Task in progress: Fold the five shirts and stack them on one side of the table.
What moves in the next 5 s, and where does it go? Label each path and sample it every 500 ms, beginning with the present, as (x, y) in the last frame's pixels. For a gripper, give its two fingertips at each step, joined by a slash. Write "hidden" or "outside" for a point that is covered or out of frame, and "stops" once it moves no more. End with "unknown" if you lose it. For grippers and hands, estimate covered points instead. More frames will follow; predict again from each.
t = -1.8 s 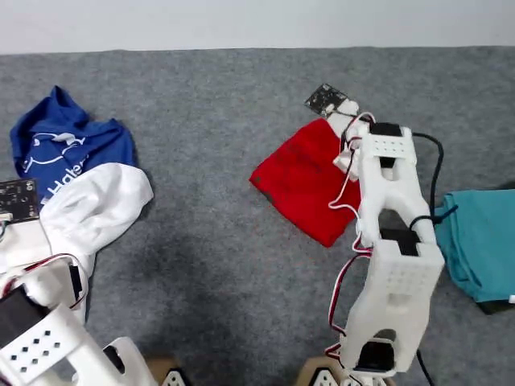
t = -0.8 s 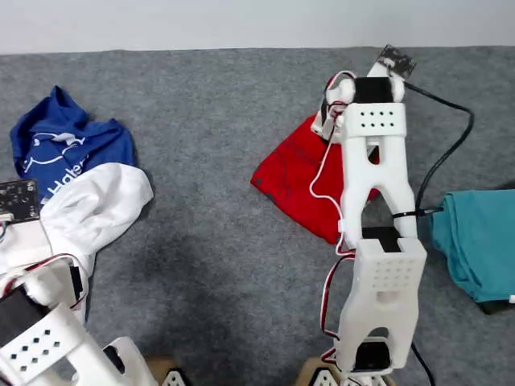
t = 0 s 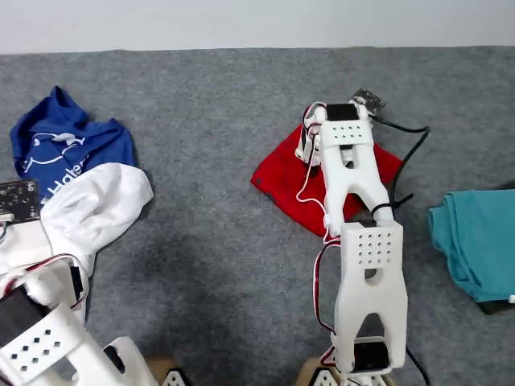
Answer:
red shirt: (327, 172) (326, 169) (329, 169) (336, 149) (401, 115) (448, 149) (471, 186) (490, 220) (500, 244) (496, 252) (487, 253)
right gripper: (312, 172)/(348, 196) (313, 170)/(343, 190) (320, 166)/(327, 171) (344, 138)/(351, 143) (413, 104)/(419, 109) (466, 128)/(473, 133) outside outside outside (497, 214)/(502, 220) (474, 207)/(490, 222)

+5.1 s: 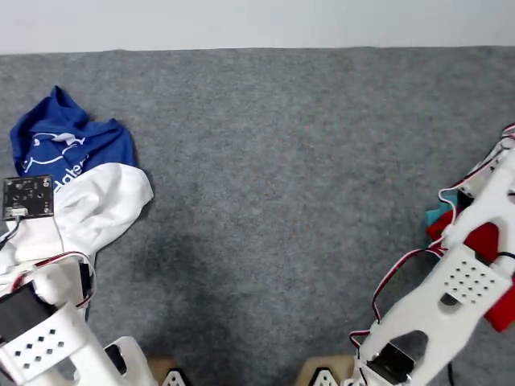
white printed shirt: (70, 235) (70, 235) (70, 235) (70, 235) (70, 235) (70, 234) (79, 217) (124, 204) (188, 202) (236, 202) (223, 212)
left gripper: (80, 277)/(63, 281) (80, 277)/(63, 281) (80, 272)/(63, 277) (86, 248)/(47, 247) (70, 266)/(25, 257) (58, 270)/(38, 265) (74, 223)/(67, 222) (106, 194)/(100, 193) (138, 196)/(132, 194) (155, 208)/(146, 204) (118, 248)/(100, 240)
right gripper: (467, 205)/(486, 223) (501, 186)/(513, 209) (451, 253)/(476, 274) (461, 268)/(486, 285) (467, 275)/(490, 290) (468, 276)/(491, 290) (463, 279)/(487, 292) (450, 284)/(475, 295) (432, 289)/(459, 297) (409, 287)/(438, 291) (367, 252)/(396, 247)

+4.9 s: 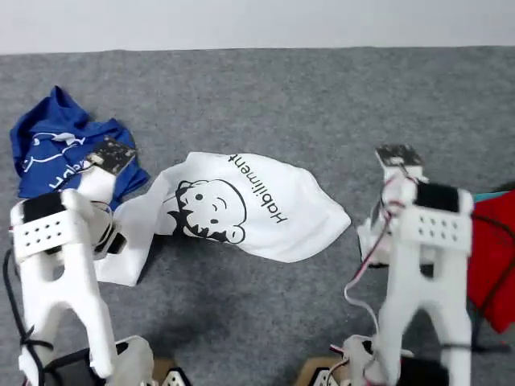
white printed shirt: (223, 212) (223, 212) (223, 212) (223, 210) (224, 213) (232, 234) (236, 243) stops
left gripper: (119, 249)/(101, 241) (113, 242)/(96, 233) (115, 240)/(97, 232) (116, 243)/(97, 235) (117, 244)/(98, 236) (114, 239)/(95, 231) (113, 238)/(95, 230) (115, 241)/(96, 232) (116, 243)/(97, 234) (120, 242)/(101, 234) (123, 242)/(104, 233)
right gripper: (373, 264)/(402, 261) (343, 203)/(372, 191) (286, 171)/(313, 155) (286, 165)/(301, 156) (289, 176)/(295, 171) (306, 252)/(312, 246) (298, 267)/(313, 257) (293, 219)/(314, 205) (263, 205)/(283, 189) (250, 215)/(262, 206) (262, 215)/(269, 211)

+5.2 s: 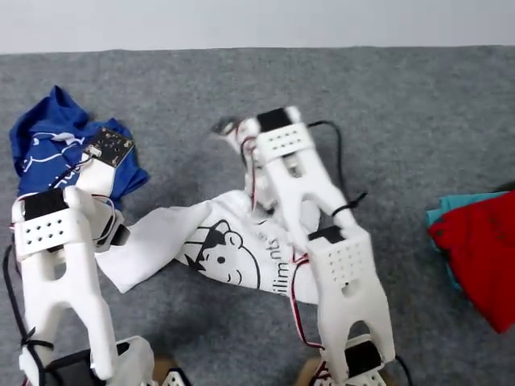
white printed shirt: (235, 245) (274, 210) (278, 212) (278, 212) (279, 213) (279, 213) (279, 213) (279, 213) (278, 214) (272, 195) (267, 188)
left gripper: (123, 242)/(105, 233) (123, 242)/(105, 233) (124, 242)/(105, 233) (124, 243)/(106, 234) (128, 246)/(109, 237) (138, 245)/(119, 236) (137, 246)/(119, 236) (135, 249)/(117, 239) (138, 259)/(120, 248) (140, 263)/(121, 252) (141, 267)/(121, 255)
right gripper: (267, 213)/(274, 208) (318, 161)/(327, 154) (322, 162)/(341, 149) (321, 168)/(343, 154) (340, 173)/(360, 160) (342, 174)/(362, 161) (337, 170)/(358, 157) (333, 161)/(353, 149) (308, 179)/(318, 173) (304, 159)/(311, 154) (306, 161)/(313, 156)

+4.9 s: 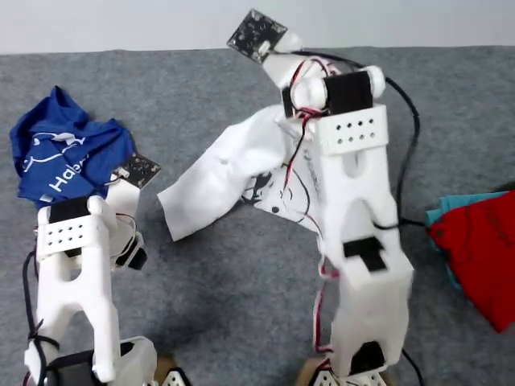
white printed shirt: (266, 176) (274, 237) (275, 253) (275, 253) (275, 253) (275, 253) (275, 250) (275, 249) (275, 250) (273, 246) (270, 239)
left gripper: (141, 266)/(121, 254) (141, 271)/(121, 258) (141, 273)/(121, 260) (137, 267)/(118, 255) (130, 257)/(113, 248) (127, 257)/(110, 248) (125, 258)/(108, 248) (125, 258)/(108, 249) (125, 258)/(108, 249) (132, 248)/(114, 239) (151, 245)/(133, 232)
right gripper: (304, 134)/(311, 129) (311, 266)/(319, 261) (313, 262)/(332, 247) (314, 299)/(333, 281) (302, 321)/(319, 301) (293, 333)/(308, 309) (297, 324)/(312, 300) (299, 314)/(315, 293) (301, 319)/(313, 303) (311, 291)/(318, 284) (327, 245)/(333, 238)

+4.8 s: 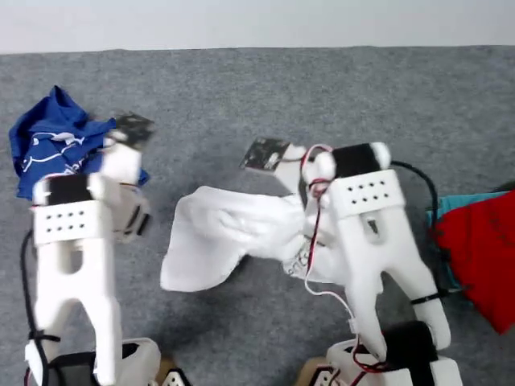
white printed shirt: (270, 239) (271, 239) (272, 239) (280, 232) (291, 223) (302, 214) (280, 187) (237, 207) (239, 216) (246, 235) (258, 249)
left gripper: (143, 233)/(124, 225) (164, 262)/(147, 243) (184, 290)/(171, 260) (187, 271)/(176, 247) (186, 240)/(177, 226) (185, 208)/(179, 204) (144, 126)/(138, 122) (55, 129)/(43, 117) (53, 159)/(42, 150) (16, 191)/(8, 181) outside
right gripper: (324, 247)/(331, 240) (331, 241)/(337, 235) (337, 236)/(343, 229) (345, 228)/(352, 221) (354, 219)/(360, 212) (363, 210)/(369, 203) (383, 176)/(390, 170) (409, 157)/(418, 150) (421, 165)/(429, 154) (446, 166)/(463, 144) (459, 190)/(478, 164)

